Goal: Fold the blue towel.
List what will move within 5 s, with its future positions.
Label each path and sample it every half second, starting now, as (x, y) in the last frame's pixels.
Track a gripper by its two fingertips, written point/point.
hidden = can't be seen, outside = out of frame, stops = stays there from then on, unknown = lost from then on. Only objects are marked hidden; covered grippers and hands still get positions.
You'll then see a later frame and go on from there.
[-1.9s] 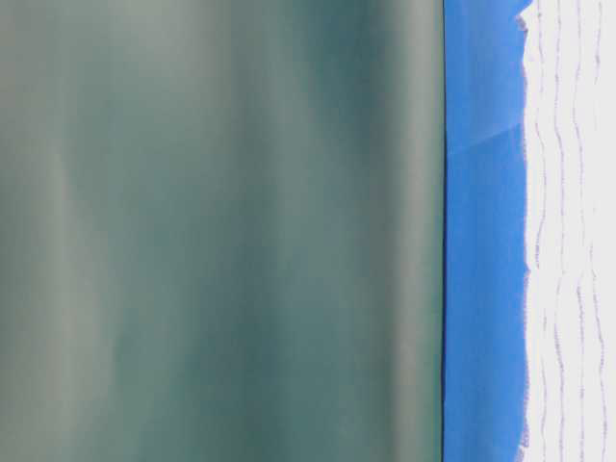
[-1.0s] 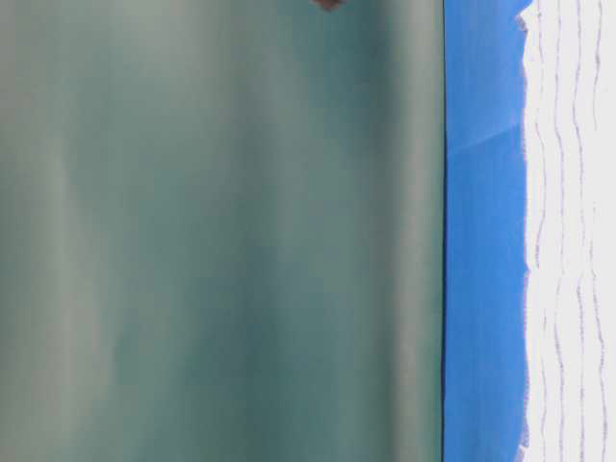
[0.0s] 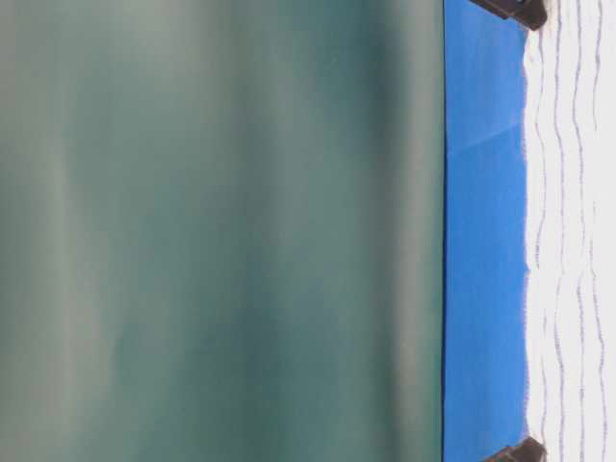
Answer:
white towel with blue stripes: (572, 231) (570, 231) (566, 231) (525, 233) (554, 232) (583, 232) (613, 231) (614, 231) (614, 231) (614, 231) (610, 224)
left gripper: (542, 446)/(532, 440) (536, 446)/(531, 441) (514, 437)/(508, 431) (430, 452)/(423, 447) outside outside outside outside outside outside outside
right gripper: (535, 28)/(545, 20) (525, 31)/(534, 23) (509, 34)/(520, 26) (439, 12)/(450, 6) outside outside outside outside outside outside outside

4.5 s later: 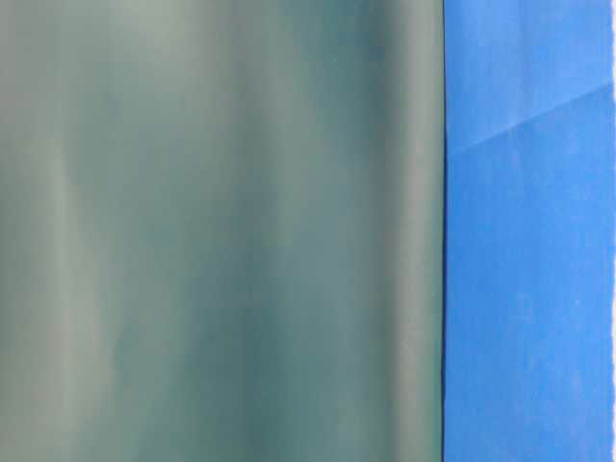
white towel with blue stripes: (614, 231) (610, 223) (606, 215) (603, 207) (537, 227) (520, 222) (503, 141) (518, 55) (539, 65) (540, 108) (535, 159)
left gripper: outside outside outside outside outside (470, 422)/(454, 408) (512, 171)/(496, 161) (490, 0)/(475, 0) (571, 0)/(557, 0) (610, 16)/(607, 9) (614, 127)/(614, 115)
right gripper: outside outside outside outside outside (389, 13)/(398, 7) (347, 82)/(358, 73) outside (377, 154)/(386, 146) (394, 172)/(404, 163) (413, 203)/(424, 196)

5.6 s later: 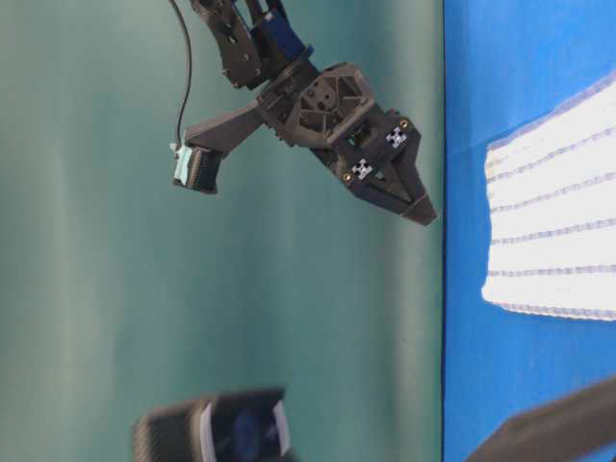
white towel with blue stripes: (556, 210) (556, 210) (556, 210) (556, 210) (556, 210) (556, 211) (553, 214) (543, 213) (510, 212) (502, 208) (519, 198)
left gripper: (614, 390)/(614, 371) (568, 358)/(549, 340) (420, 292)/(407, 284) (429, 277)/(418, 272) (476, 275)/(467, 268) (514, 273)/(507, 266) (507, 273)/(500, 267) (478, 258)/(470, 251) (407, 245)/(399, 238) (402, 236)/(393, 228) (457, 241)/(443, 230)
right gripper: (425, 224)/(436, 216) (396, 189)/(406, 180) (397, 172)/(407, 163) (440, 174)/(451, 166) (477, 180)/(486, 172) (506, 187)/(515, 179) (501, 192)/(510, 185) (488, 181)/(497, 173) (421, 168)/(432, 160) (408, 158)/(420, 149) (440, 117)/(454, 106)

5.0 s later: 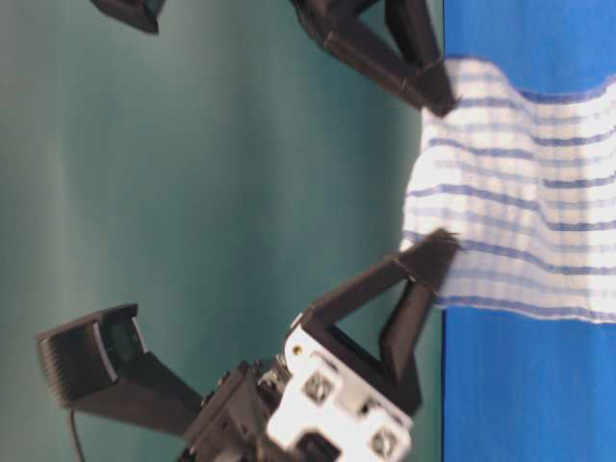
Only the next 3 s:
white towel with blue stripes: (520, 197) (566, 164) (601, 178) stops
left gripper: (458, 242)/(445, 230) (594, 241)/(576, 224) (614, 264)/(614, 248) (614, 307)/(614, 279) outside outside outside
right gripper: (441, 115)/(455, 105) (521, 61)/(538, 49) (610, 63)/(614, 51) (614, 44)/(614, 25) outside outside outside

